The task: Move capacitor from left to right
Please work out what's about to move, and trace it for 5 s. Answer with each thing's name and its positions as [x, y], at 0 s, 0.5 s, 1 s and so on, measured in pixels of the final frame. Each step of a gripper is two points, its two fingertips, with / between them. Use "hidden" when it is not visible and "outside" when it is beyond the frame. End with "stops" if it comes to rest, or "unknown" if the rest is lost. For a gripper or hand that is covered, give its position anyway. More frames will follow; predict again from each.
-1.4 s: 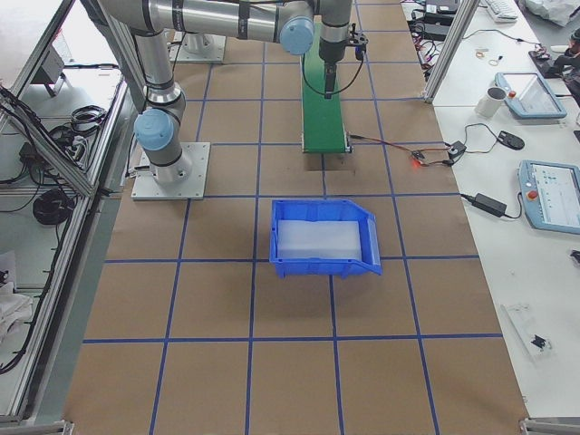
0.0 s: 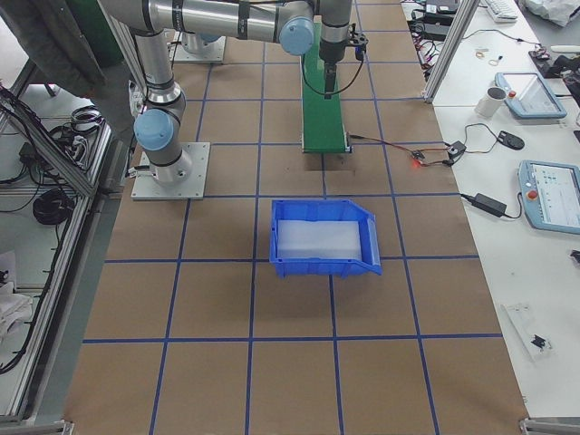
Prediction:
robot's left gripper: outside outside outside outside/[319, 1] [318, 12]/[320, 16] [321, 16]/[323, 20] [322, 8]/[323, 12] [321, 2]/[322, 6] [321, 5]/[321, 9] [323, 9]/[324, 14] [321, 19]/[321, 23]

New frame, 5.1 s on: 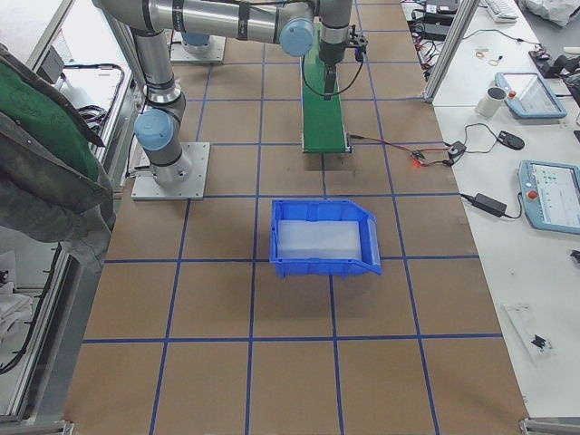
robot's left gripper: [321, 20]/[321, 24] [319, 19]/[320, 23] [317, 23]/[317, 27] [317, 21]/[317, 28] [318, 18]/[318, 28] [318, 15]/[318, 26] [321, 6]/[321, 18] outside/[323, 3] outside outside outside

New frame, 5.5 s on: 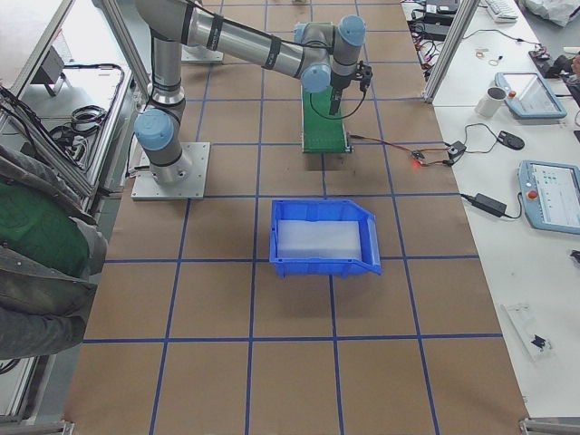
robot's right gripper: [335, 95]/[332, 115] [338, 98]/[336, 117] [339, 94]/[338, 113] [336, 95]/[335, 114] [333, 90]/[333, 109] [333, 89]/[333, 108] [333, 90]/[332, 109] [331, 92]/[330, 111] [330, 93]/[329, 112] [326, 99]/[325, 115] [324, 104]/[323, 116]

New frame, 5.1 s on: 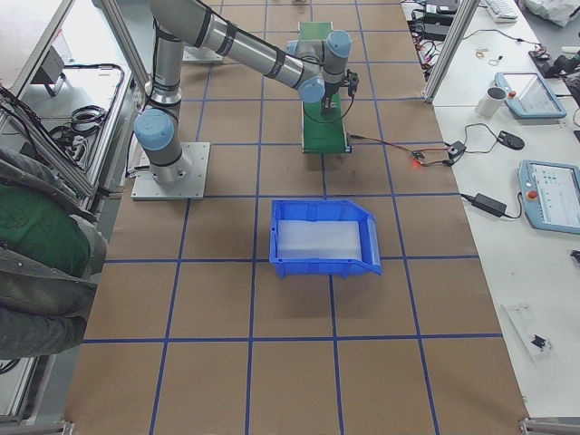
small black capacitor: [328, 111] [330, 106] [333, 125] [338, 151] [330, 185] [322, 213] [328, 224] [339, 228] [331, 230] [322, 232] [315, 234]
robot's right gripper: [324, 105]/[323, 116] [324, 104]/[323, 111] [335, 108]/[334, 115] [339, 142]/[339, 149] [323, 186]/[324, 195] [311, 213]/[312, 223] [316, 226]/[317, 236] [334, 222]/[336, 233] [340, 208]/[344, 231] [350, 175]/[357, 198] [353, 132]/[357, 152]

